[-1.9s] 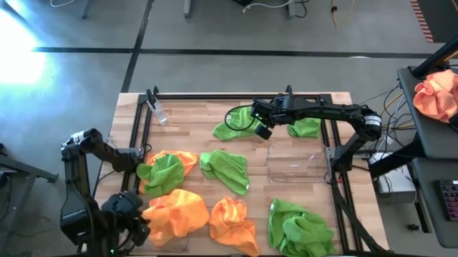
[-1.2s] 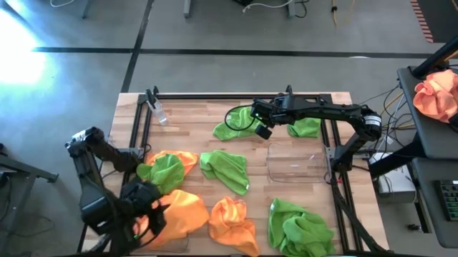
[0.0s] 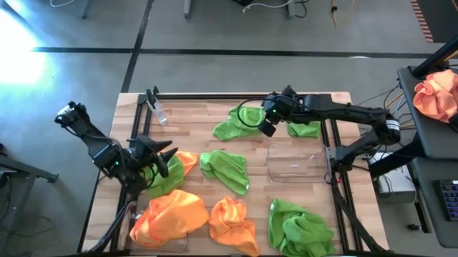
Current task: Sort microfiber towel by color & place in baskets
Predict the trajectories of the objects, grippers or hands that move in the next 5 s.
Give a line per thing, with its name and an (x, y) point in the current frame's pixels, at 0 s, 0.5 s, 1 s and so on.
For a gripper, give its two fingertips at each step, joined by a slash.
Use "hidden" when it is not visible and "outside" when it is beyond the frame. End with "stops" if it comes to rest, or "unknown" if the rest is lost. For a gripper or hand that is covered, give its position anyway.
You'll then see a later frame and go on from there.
robot's left gripper: (173, 142)/(178, 148) (170, 134)/(175, 139) (173, 131)/(178, 136) (179, 125)/(184, 131) (188, 119)/(192, 125) (202, 117)/(206, 123) (206, 113)/(210, 119) stops
robot's right gripper: (266, 111)/(268, 109) (262, 110)/(264, 108) (262, 109)/(264, 107) (259, 119)/(260, 116) (256, 129)/(258, 126) (255, 133)/(256, 131) (253, 135)/(253, 132) (253, 124)/(253, 122) (255, 121)/(255, 119) (254, 128)/(255, 124) (254, 129)/(255, 123)

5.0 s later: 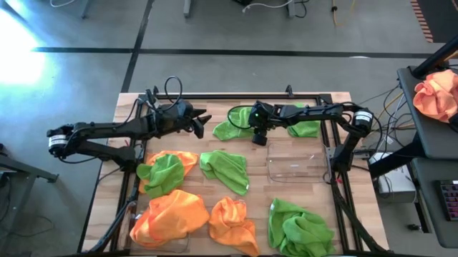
green microfiber towel: (239, 123) (239, 123) (237, 122) (236, 120) (242, 114) (256, 99) (273, 104) (278, 114) (274, 130) (276, 145) (277, 158)
robot's left gripper: (207, 111)/(211, 115) (207, 111)/(211, 116) (207, 111)/(212, 116) (207, 111)/(212, 116) (209, 113)/(213, 118) (212, 116)/(215, 121) (214, 123)/(216, 129) (214, 124)/(216, 130) (215, 121)/(217, 126) stops
robot's right gripper: (254, 129)/(255, 123) (255, 132)/(257, 127) (254, 129)/(255, 126) (252, 122)/(252, 122) (251, 107)/(251, 107) (262, 89)/(262, 89) (286, 84)/(286, 84) (293, 99)/(293, 99) (288, 123)/(288, 123) (289, 143)/(289, 143) (296, 152)/(296, 152)

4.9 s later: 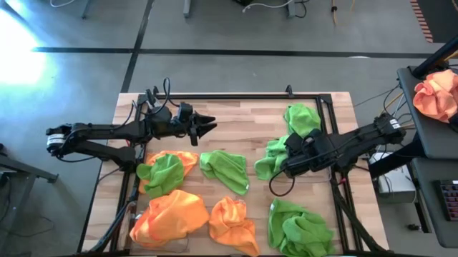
green microfiber towel: (277, 157) (278, 161) (281, 166) (282, 166) (282, 167) (283, 167) (284, 167) (288, 168) stops
robot's right gripper: (295, 151)/(295, 151) (299, 157)/(300, 156) (301, 160)/(301, 160) (301, 160)/(301, 160) (299, 159)/(299, 158) (300, 160)/(300, 159) (301, 160)/(301, 160) (299, 161)/(299, 161) (298, 164)/(303, 159) (292, 143)/(295, 140) (298, 124)/(300, 123)

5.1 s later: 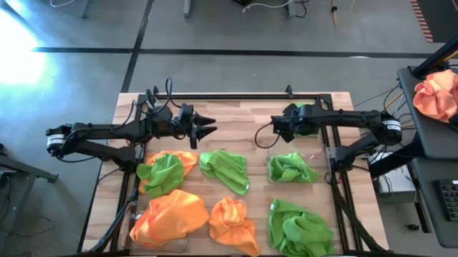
robot's left gripper: (216, 121)/(217, 127) (212, 109)/(215, 115) stops
robot's right gripper: (299, 120)/(302, 118) (303, 109)/(306, 108) (305, 117)/(307, 116) (299, 118)/(301, 117) (302, 115)/(304, 114) (308, 110)/(310, 110) (309, 119)/(311, 119) (306, 118)/(308, 117) (309, 116)/(311, 115) (310, 119)/(312, 118) (308, 124)/(311, 124)

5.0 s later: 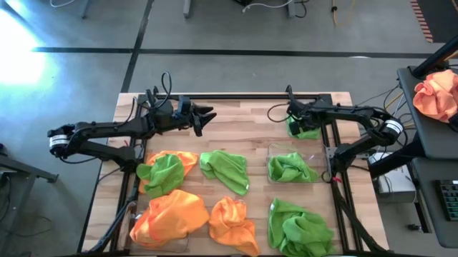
green microfiber towel: (303, 123) (303, 123) (303, 123) (300, 119) (300, 115) (299, 113) (292, 122) (284, 139) (286, 141) (287, 151) (289, 156)
robot's left gripper: (213, 109)/(216, 113) (213, 108)/(216, 113) (213, 108)/(216, 113) (213, 108)/(216, 113) (214, 109)/(217, 114) (214, 110)/(217, 115) (215, 112)/(217, 117) (216, 116)/(218, 121) stops
robot's right gripper: (308, 124)/(311, 124) (307, 124)/(310, 124) (307, 125)/(308, 125) (303, 110)/(303, 110) (305, 97)/(305, 97) (306, 101)/(306, 101) (298, 112)/(298, 112) (293, 128)/(293, 128) (295, 133)/(295, 133) (298, 141)/(298, 141) (310, 153)/(310, 153)

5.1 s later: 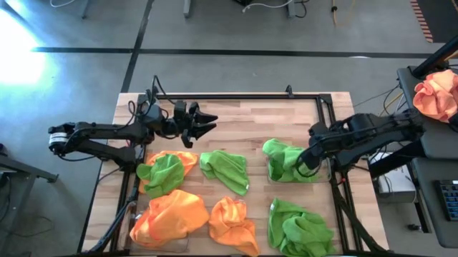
robot's left gripper: (218, 118)/(217, 124) (218, 118)/(216, 125) (218, 119)/(217, 125) (218, 119)/(217, 126) (219, 121)/(218, 128) (219, 124)/(218, 130) (219, 128)/(218, 135) (219, 130)/(217, 137) (220, 131)/(218, 136) (225, 138)/(224, 144) (231, 142)/(230, 148)
robot's right gripper: (312, 155)/(312, 155) (317, 162)/(318, 162) (315, 165)/(318, 163) (306, 164)/(310, 161) (301, 175)/(304, 172) (306, 196)/(309, 192) (305, 195)/(308, 191) (305, 204)/(307, 201) (303, 232)/(305, 229) (303, 233)/(306, 229) (299, 236)/(301, 231)

